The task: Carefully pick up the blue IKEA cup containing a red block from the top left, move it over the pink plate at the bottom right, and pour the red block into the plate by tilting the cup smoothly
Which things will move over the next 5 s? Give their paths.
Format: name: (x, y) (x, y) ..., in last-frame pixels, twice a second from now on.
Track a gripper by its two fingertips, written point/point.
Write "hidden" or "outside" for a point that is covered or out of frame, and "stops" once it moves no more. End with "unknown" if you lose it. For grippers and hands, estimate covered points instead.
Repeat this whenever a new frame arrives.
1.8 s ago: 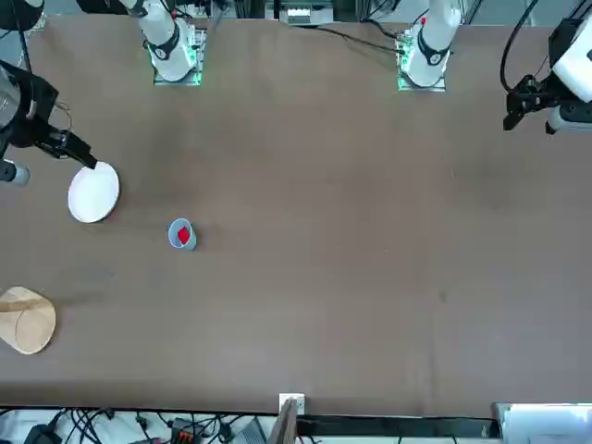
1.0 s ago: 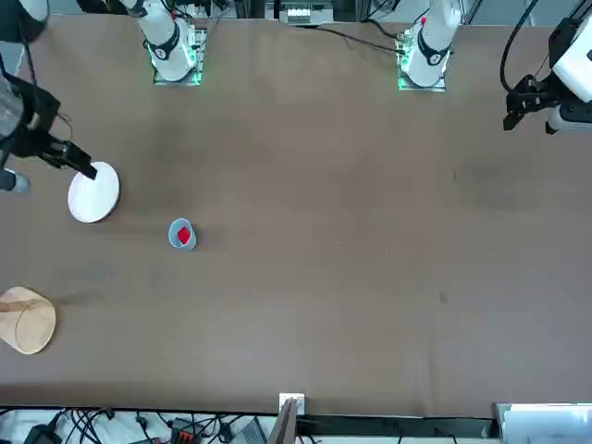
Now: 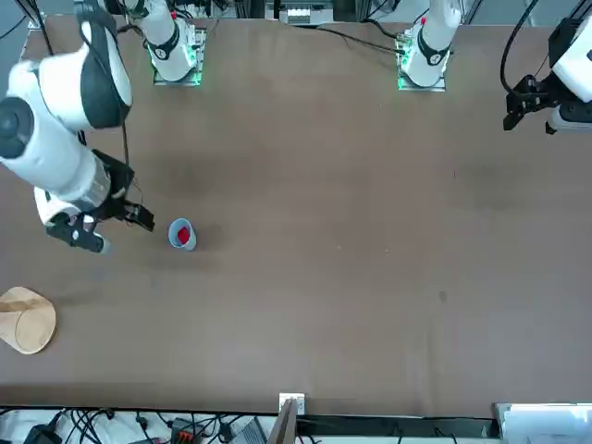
left gripper: (151, 231)/(154, 222) (165, 248)/(168, 239) (184, 242)/(187, 233) (196, 241)/(198, 230) (199, 243)/(199, 229) stops

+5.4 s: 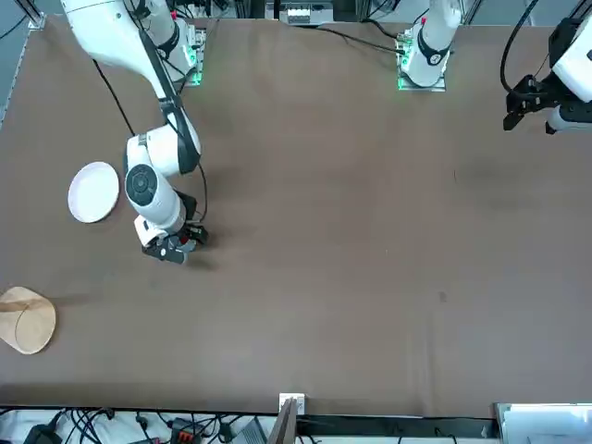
blue cup: (182, 235) (181, 236) (181, 237) (166, 232) (145, 220) (123, 204) (114, 184) (105, 176) (105, 169) (105, 163) (102, 162)
red block: (184, 236) hidden hidden hidden (142, 219) (120, 203) hidden hidden hidden hidden hidden
left gripper: (201, 242)/(197, 235) (197, 242)/(194, 235) (193, 242)/(191, 235) (178, 234)/(176, 228) (157, 220)/(155, 215) (135, 205)/(132, 200) (123, 190)/(121, 185) (111, 182)/(111, 178) (108, 173)/(107, 169) (104, 164)/(104, 160) (101, 161)/(100, 158)

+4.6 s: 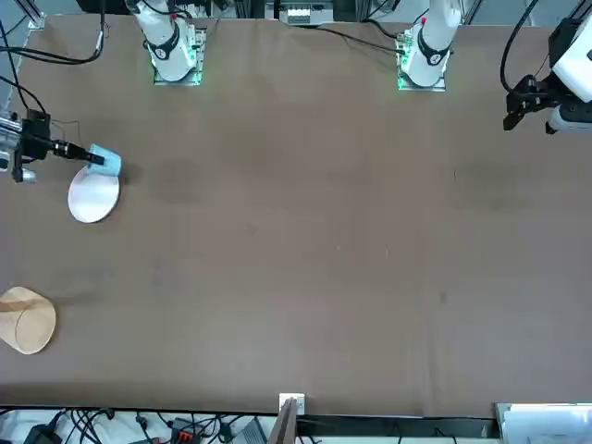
blue cup: (105, 161) (102, 162) (99, 163) (97, 162) (98, 162) (97, 163) stops
left gripper: (104, 162)/(103, 158) (99, 161)/(99, 157) (95, 159)/(94, 157) (92, 156)/(91, 153) (91, 154)/(90, 151) (89, 152)/(88, 151) (86, 150)/(85, 151) (83, 148)/(83, 151) stops

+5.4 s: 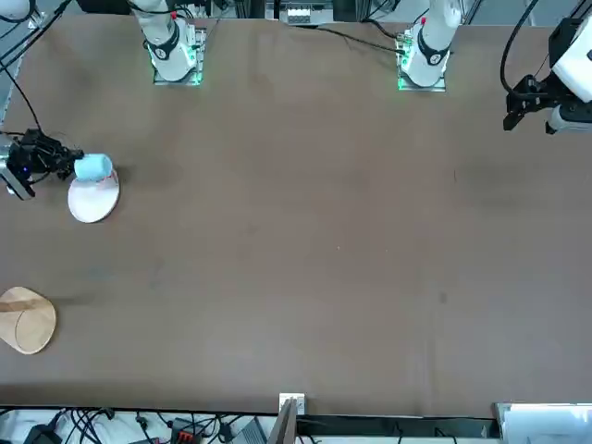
blue cup: (93, 167) (83, 193) (86, 206) (88, 211) (92, 213) (107, 209) (131, 206) (155, 216) (174, 229) (184, 232) (187, 232)
left gripper: (82, 154)/(83, 156) (75, 184)/(75, 186) (84, 203)/(83, 201) (91, 211)/(90, 208) (100, 215)/(99, 211) (115, 216)/(115, 212) (142, 217)/(141, 213) (165, 231)/(166, 225) (184, 249)/(185, 242) (194, 253)/(195, 245) (201, 256)/(203, 246)

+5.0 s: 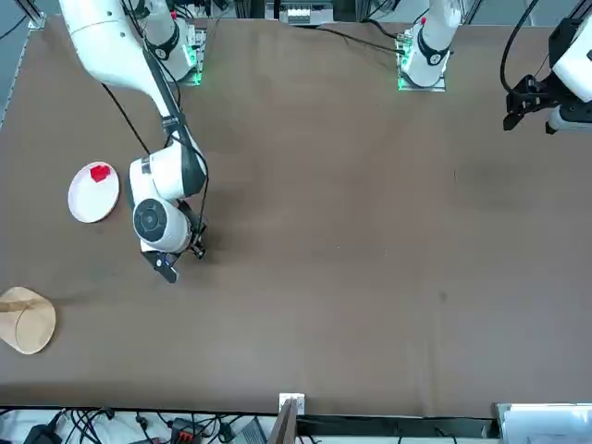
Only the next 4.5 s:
left gripper: (201, 256)/(203, 246) (194, 261)/(197, 251) (188, 265)/(191, 257) (181, 270)/(185, 262) (141, 274)/(143, 264) (105, 245)/(108, 236) (76, 199)/(79, 192) (76, 176)/(79, 169) (79, 161)/(82, 154) (81, 156)/(85, 149)

